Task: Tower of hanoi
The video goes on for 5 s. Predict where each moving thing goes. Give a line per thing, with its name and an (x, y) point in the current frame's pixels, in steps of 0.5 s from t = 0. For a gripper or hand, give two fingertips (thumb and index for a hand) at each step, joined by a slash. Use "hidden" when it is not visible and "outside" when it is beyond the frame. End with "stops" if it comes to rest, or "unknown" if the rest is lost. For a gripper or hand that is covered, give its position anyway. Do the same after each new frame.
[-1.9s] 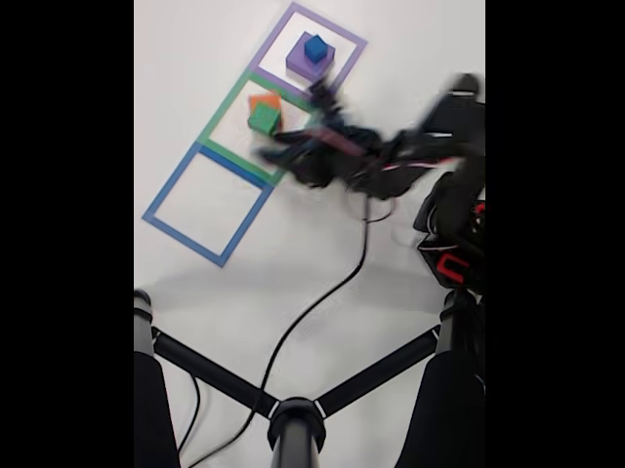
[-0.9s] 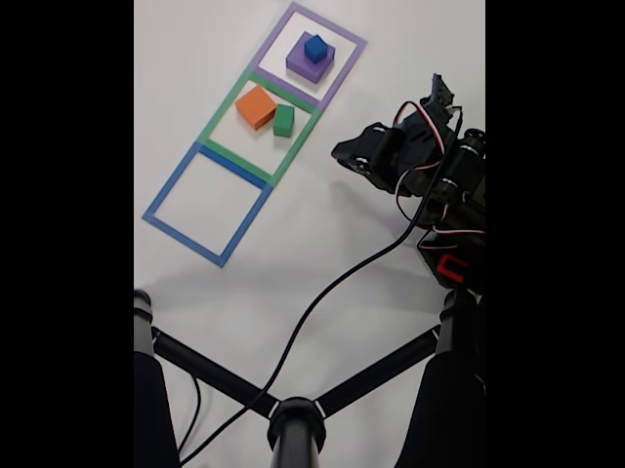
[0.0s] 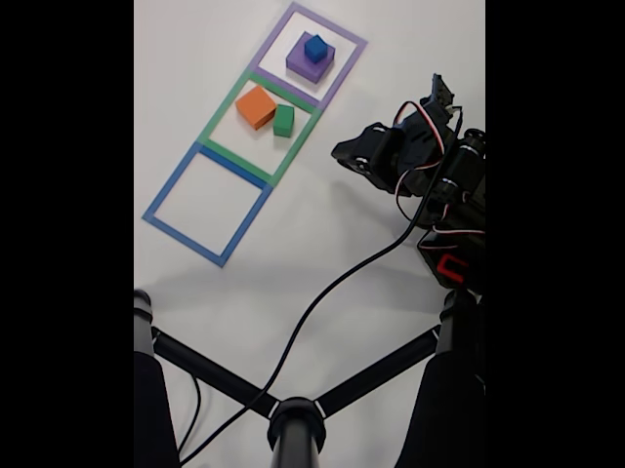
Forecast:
orange block: (257, 107) (257, 107) (260, 114) (264, 120) stops
green block: (283, 121) (283, 121) hidden hidden (263, 108) stops
human hand on the left: outside outside outside (304, 106)/(287, 139) (264, 90)/(253, 124) (269, 97)/(250, 135) (270, 97)/(247, 133) (270, 97)/(245, 133) outside outside outside
human hand on the right: outside (493, 55)/(471, 66) (492, 61)/(465, 76) (491, 67)/(460, 85) (491, 67)/(460, 85) (491, 67)/(460, 85) (491, 67)/(460, 85) (491, 67)/(460, 85) outside outside outside

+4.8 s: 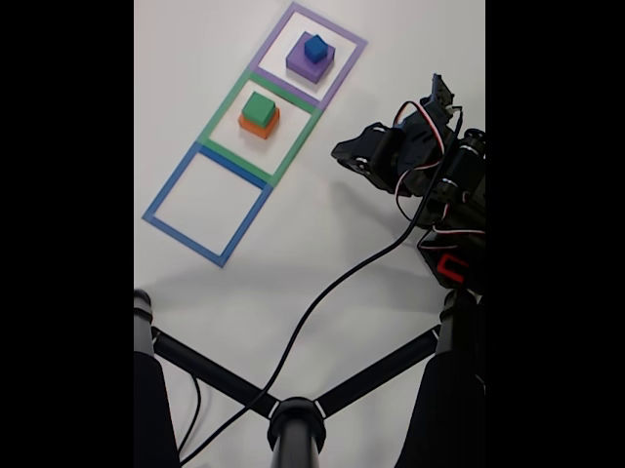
black robot gripper: (337, 158)/(332, 154) (337, 158)/(332, 154) (333, 150)/(328, 146) (328, 84)/(322, 80) (376, 66)/(370, 62) (384, 66)/(372, 64) (386, 56)/(357, 62) (375, 42)/(336, 59) (356, 42)/(319, 61) (341, 40)/(305, 61) (334, 40)/(301, 60)

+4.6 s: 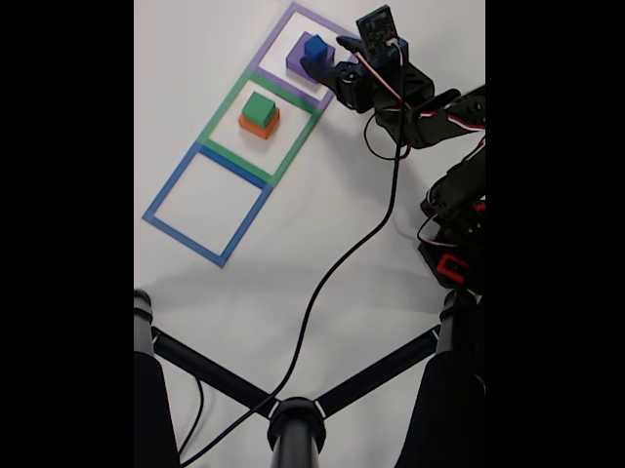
small blue cube: (315, 49) (315, 49) (315, 49) (320, 43) (326, 36) (338, 39) (345, 64) (323, 87) (278, 89) (266, 92) (263, 95)
black robot gripper: (338, 39)/(302, 60) (333, 41)/(301, 60) (327, 43)/(301, 60) (330, 36)/(306, 52) (336, 28)/(314, 42) (348, 27)/(325, 45) (350, 53)/(331, 73) (329, 75)/(312, 97) (284, 77)/(268, 97) (272, 80)/(257, 98) (269, 82)/(254, 99)

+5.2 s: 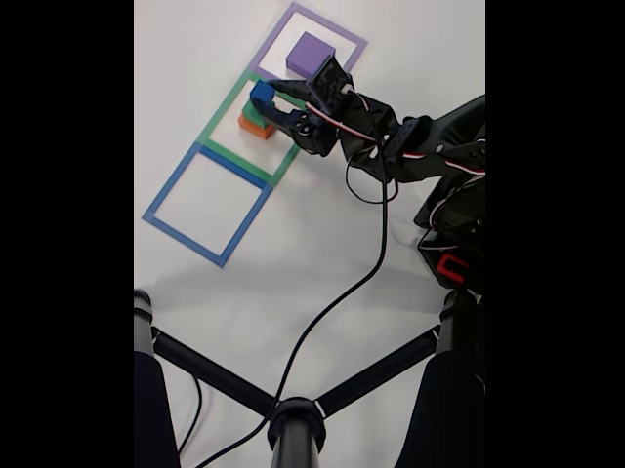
black robot gripper: (268, 83)/(252, 99) (263, 88)/(248, 105) (260, 82)/(241, 108) (257, 77)/(233, 110) (293, 54)/(274, 77) (349, 36)/(336, 42) (393, 53)/(374, 51) (394, 36)/(348, 54) (386, 34)/(326, 65) (369, 52)/(312, 86) (356, 56)/(303, 91)

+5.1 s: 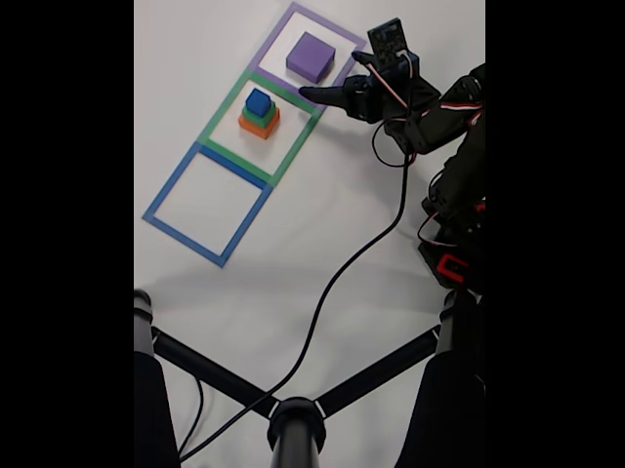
large purple block: (311, 58) (311, 58) (311, 58) (311, 58) (310, 53) (313, 48) (316, 22) (319, 15) (302, 75) (276, 132) (249, 170)
black robot gripper: (353, 55)/(300, 91) (346, 51)/(294, 88) (341, 45)/(289, 81) (332, 47)/(287, 79) (330, 49)/(294, 71) (333, 44)/(296, 67) (339, 19)/(299, 44) (346, 10)/(306, 48) (332, 51)/(295, 111) (299, 104)/(276, 169) (263, 148)/(250, 199)

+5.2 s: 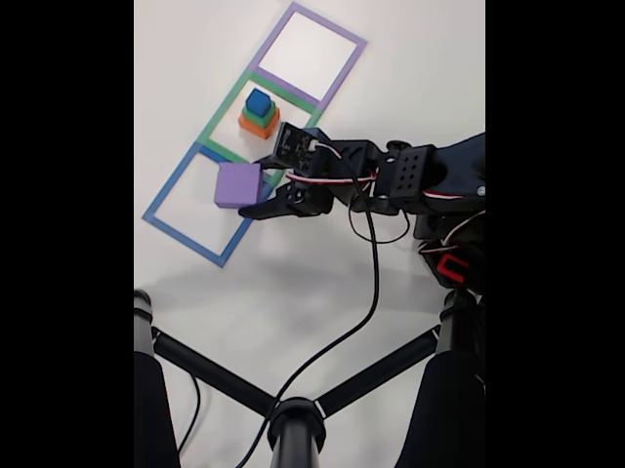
large purple block: (238, 185) (220, 194) (211, 198) (212, 202) stops
black robot gripper: (249, 166)/(239, 212) (232, 175)/(222, 220) (221, 178)/(212, 223) (221, 181)/(213, 225) (219, 181)/(211, 237) (191, 162)/(181, 216) (230, 124)/(226, 139) (343, 70)/(334, 83) (345, 67)/(319, 98) (322, 70)/(287, 109) (307, 71)/(271, 110)

